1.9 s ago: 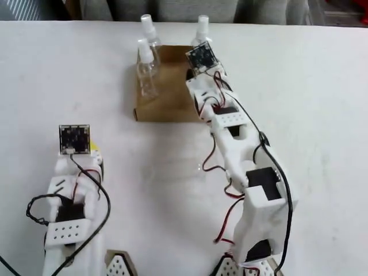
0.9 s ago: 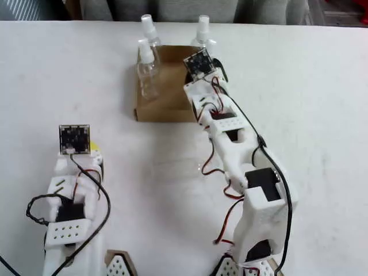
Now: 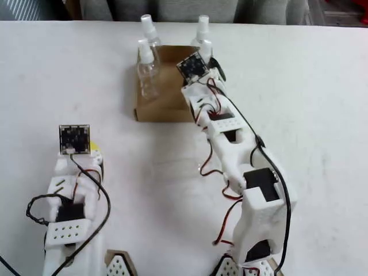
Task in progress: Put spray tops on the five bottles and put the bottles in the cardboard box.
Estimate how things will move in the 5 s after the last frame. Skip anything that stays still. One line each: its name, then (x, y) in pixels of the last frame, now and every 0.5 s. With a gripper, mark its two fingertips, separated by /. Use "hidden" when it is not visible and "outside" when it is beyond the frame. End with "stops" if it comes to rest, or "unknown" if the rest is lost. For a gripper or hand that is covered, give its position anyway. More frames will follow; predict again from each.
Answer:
left gripper: (86, 142)/(91, 141) (86, 142)/(91, 141) (86, 142)/(91, 141) (86, 142)/(91, 141) (86, 142)/(91, 141) (86, 142)/(91, 141) (85, 141)/(91, 140) (105, 142)/(111, 143) (141, 151)/(147, 153) (96, 152)/(113, 151) (85, 160)/(106, 162)
right gripper: (187, 74)/(212, 57) (187, 75)/(212, 57) (188, 74)/(217, 56) (190, 73)/(221, 54) (193, 74)/(230, 55) (200, 78)/(243, 60) (252, 126)/(289, 118) (290, 171)/(316, 173) (307, 188)/(328, 195) (291, 160)/(315, 167) (269, 149)/(292, 153)

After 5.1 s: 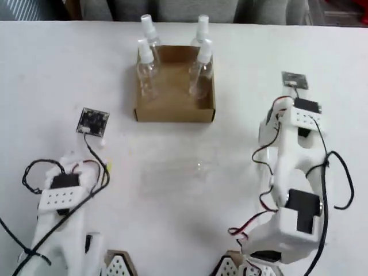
white spray top with tube: (264, 170) (264, 170) hidden hidden hidden hidden (138, 171) (138, 171) (138, 171) (137, 171) hidden
left gripper: (85, 162)/(108, 165) (86, 161)/(108, 164) (79, 161)/(101, 162) (71, 164)/(92, 163) (63, 168)/(83, 164) (77, 167)/(98, 164) (106, 163)/(129, 162) (126, 155)/(150, 150) (128, 159)/(152, 156) (131, 159)/(143, 156) (144, 163)/(155, 162)
right gripper: (265, 148)/(287, 152) (260, 157)/(275, 159) (258, 145)/(272, 146) (212, 147)/(224, 145) (153, 153)/(165, 149) (163, 148)/(177, 144) (217, 135)/(236, 132) (218, 137)/(237, 135) (218, 137)/(237, 135) (218, 144)/(236, 143) (219, 158)/(237, 155)

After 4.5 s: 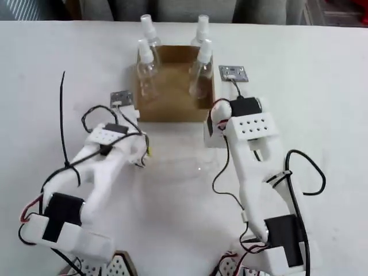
clear plastic bottle: (178, 171) (179, 173) (181, 175) (187, 184) (187, 190) (171, 188) (170, 187) (170, 187) (171, 187) (173, 187) (201, 183)
left gripper: (131, 159)/(143, 156) (144, 163)/(155, 162) (158, 168)/(168, 168) (165, 182)/(174, 184) (170, 188)/(178, 191) (150, 174)/(159, 175) (112, 155)/(121, 154) (84, 147)/(93, 144) (79, 146)/(89, 142) stops
right gripper: (218, 144)/(236, 143) (219, 158)/(237, 155) (220, 172)/(237, 168) (217, 172)/(234, 168) (209, 165)/(226, 161) (211, 157)/(228, 153) (187, 165)/(205, 159) (170, 171)/(194, 165) (164, 178)/(190, 174) (163, 182)/(187, 177) (188, 174)/(210, 168)

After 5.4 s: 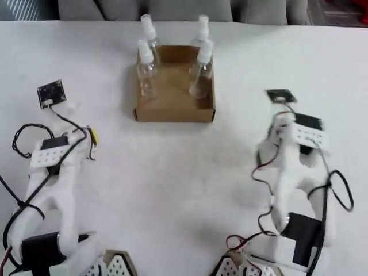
right gripper: (266, 166)/(290, 166) (307, 175)/(330, 176) (306, 174)/(328, 178) (306, 174)/(329, 179) (306, 174)/(331, 179) (304, 176)/(330, 179) (302, 179)/(329, 176) (302, 182)/(329, 175) (302, 183)/(328, 177) (304, 181)/(327, 180) (303, 181)/(326, 183)

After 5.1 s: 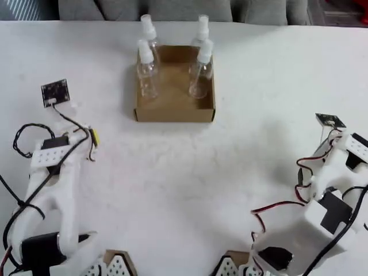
clear plastic bottle: hidden hidden hidden hidden (204, 113) (193, 124) (183, 137) stops
white spray top with tube: hidden hidden hidden hidden (72, 59) (88, 33) (133, 8) (167, 30) (174, 46) (181, 60) (188, 66)
left gripper: (82, 145)/(91, 142) (82, 145)/(91, 142) (82, 141)/(93, 138) (84, 131)/(95, 128) (74, 84)/(90, 82) (80, 26)/(102, 22) (120, 0)/(154, 0) (156, 21)/(185, 24) (165, 36)/(191, 41) (174, 49)/(197, 56) (181, 56)/(205, 63)
right gripper: (302, 181)/(325, 184) (306, 174)/(329, 179) (293, 160)/(316, 163) (255, 134)/(281, 130) (208, 113)/(238, 106) (173, 112)/(205, 108) (162, 126)/(189, 114) stops

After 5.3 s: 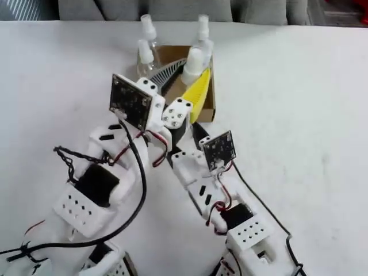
clear plastic bottle: (183, 139) (183, 139) (182, 141) (184, 139) (199, 131) (191, 134) (184, 140) (184, 141) (193, 135) (201, 121) (204, 106)
white spray top with tube: (192, 70) (186, 96) (184, 109) (186, 113) (207, 104) (197, 104) (192, 116) (195, 125) (205, 122) (212, 108) (215, 91)
left gripper: (186, 60)/(209, 67) (180, 88)/(201, 95) (179, 103)/(198, 110) (166, 105)/(194, 119) (164, 131)/(174, 135) (174, 150)/(179, 154) (186, 162)/(191, 167) (190, 160)/(194, 164) (182, 149)/(186, 152) (159, 138)/(164, 140) (132, 133)/(137, 134)
right gripper: (162, 128)/(189, 117) (162, 129)/(189, 118) (162, 131)/(189, 119) (164, 130)/(192, 120) (184, 115)/(214, 110) (175, 120)/(204, 113) (168, 128)/(200, 121) (168, 128)/(201, 124) (179, 121)/(210, 119) (189, 105)/(218, 105) (195, 89)/(223, 90)

